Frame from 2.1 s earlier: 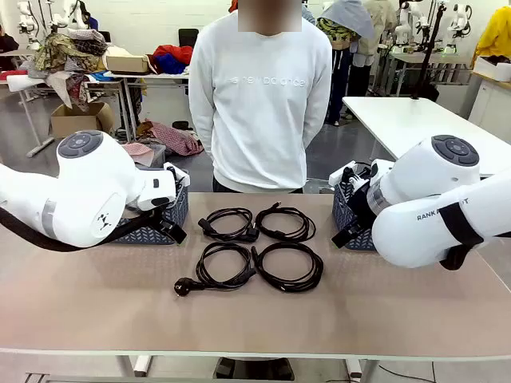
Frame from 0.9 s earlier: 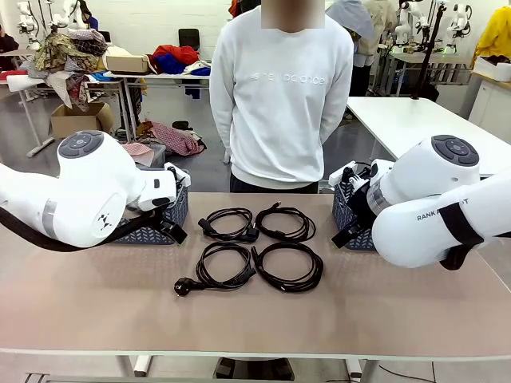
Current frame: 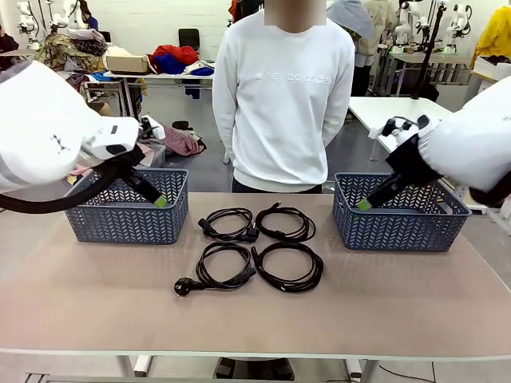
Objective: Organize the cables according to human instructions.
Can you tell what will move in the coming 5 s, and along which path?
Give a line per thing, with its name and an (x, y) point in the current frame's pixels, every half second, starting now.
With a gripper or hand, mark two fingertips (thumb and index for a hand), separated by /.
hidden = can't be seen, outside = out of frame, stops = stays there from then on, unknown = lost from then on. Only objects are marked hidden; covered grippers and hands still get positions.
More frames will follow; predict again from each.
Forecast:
hand on the left: outside outside outside outside outside outside outside (221, 194)/(219, 201) (213, 202)/(209, 210) stops
hand on the right: outside outside outside outside outside outside outside (361, 148)/(368, 154) (360, 153)/(372, 165) (358, 148)/(373, 159) (353, 146)/(368, 159)
robot's left gripper: (162, 205)/(144, 187) (148, 187)/(138, 170) (138, 176)/(129, 163) stops
robot's right gripper: (379, 192)/(361, 207) (390, 174)/(377, 186) (394, 168)/(384, 178) stops

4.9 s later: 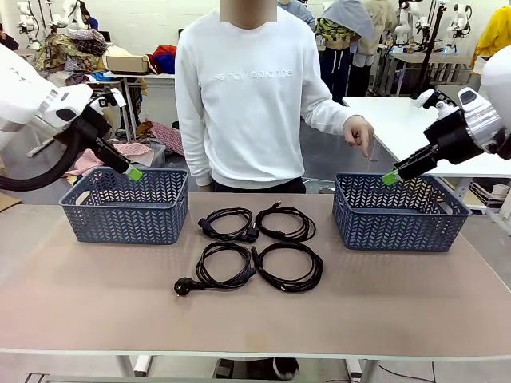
hand on the left: (211, 203)/(207, 211) (215, 203)/(211, 211) (218, 203)/(215, 211) stops
hand on the right: (352, 144)/(367, 157) (357, 153)/(370, 166) outside outside outside outside outside outside outside (363, 156)/(374, 168) (363, 155)/(375, 167)
robot's right gripper: (396, 170)/(385, 180) (376, 181)/(363, 193) (353, 202)/(338, 218) (339, 221)/(323, 237) (339, 221)/(323, 238) (335, 225)/(318, 241) (318, 240)/(299, 256) (303, 257)/(282, 275) (297, 262)/(276, 280) (288, 260)/(267, 276) (286, 261)/(264, 277)

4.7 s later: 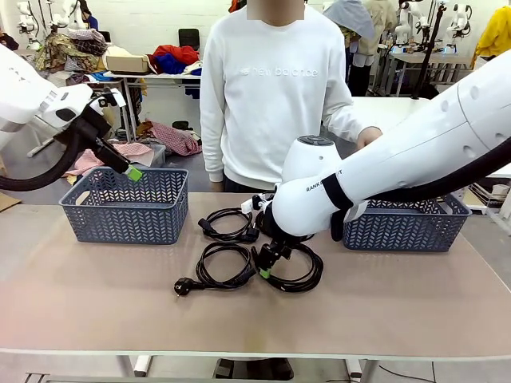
thick coiled black cable: (288, 267) (288, 267) (288, 267) (290, 267) (290, 266) (288, 261) (285, 256) (284, 255) (287, 258) (293, 256) (303, 243)
robot's right gripper: (286, 260)/(265, 276) (287, 261)/(264, 277) (283, 260)/(260, 276) (280, 262)/(261, 275) (274, 263)/(259, 273) (269, 264)/(261, 270) (266, 267)/(263, 268) (266, 266)/(263, 268) (269, 271)/(266, 273) (274, 269)/(270, 271) (294, 259)/(292, 262)

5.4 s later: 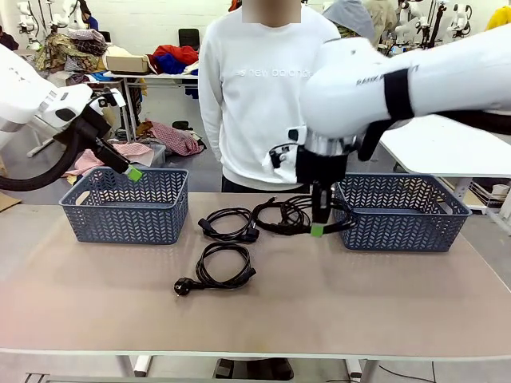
thick coiled black cable: (318, 215) (344, 192) (353, 185) (361, 182) (383, 176) (401, 177) (394, 176) (389, 196) (388, 221) stops
robot's right gripper: (317, 233)/(317, 235) (353, 202)/(354, 204) (356, 200)/(357, 203) (356, 200)/(357, 202) (386, 190)/(387, 192) (403, 191)/(404, 193) (396, 189)/(397, 191) (394, 194)/(394, 197) (389, 188)/(392, 198) (389, 182)/(395, 197) (391, 181)/(395, 196)

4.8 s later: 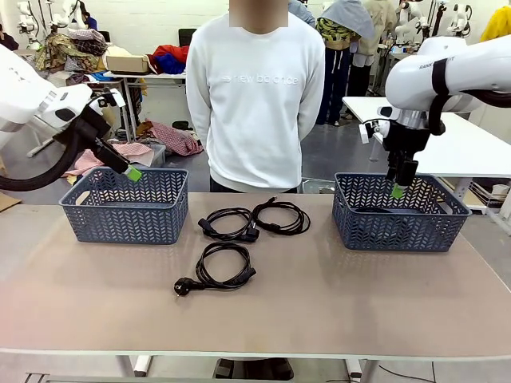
hand on the left: outside outside outside outside outside outside outside (138, 154)/(130, 160) (145, 161)/(137, 170) (145, 163)/(136, 173) outside
robot's left gripper: (137, 178)/(128, 164) (137, 178)/(128, 164) (137, 177)/(127, 164) (137, 177)/(127, 164) (137, 177)/(127, 164) (137, 177)/(127, 164) (137, 177)/(127, 164) (137, 177)/(127, 164) (137, 177)/(127, 164) (137, 178)/(128, 165) (168, 198)/(165, 179)
robot's right gripper: (391, 181)/(396, 196) (390, 182)/(394, 196) (388, 180)/(383, 195) (372, 199)/(362, 218) (360, 217)/(352, 238) stops

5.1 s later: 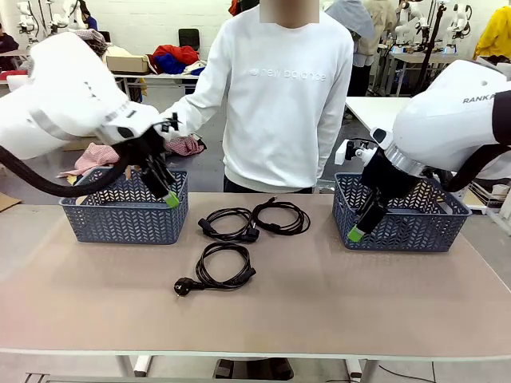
hand on the left: outside (135, 170)/(125, 183) (134, 171)/(125, 184) (135, 171)/(127, 184) outside (140, 165)/(131, 177) (141, 166)/(132, 178) (143, 168)/(134, 179) (146, 170)/(136, 180) (147, 171)/(138, 181) (149, 172)/(140, 182)
robot's left gripper: (175, 204)/(173, 183) (190, 231)/(194, 206) (189, 236)/(194, 211) (190, 238)/(195, 213) (204, 262)/(210, 237) (213, 283)/(219, 257) (215, 289)/(221, 262) (216, 296)/(222, 269) (216, 299)/(221, 272) (216, 300)/(222, 274) (214, 304)/(220, 278)

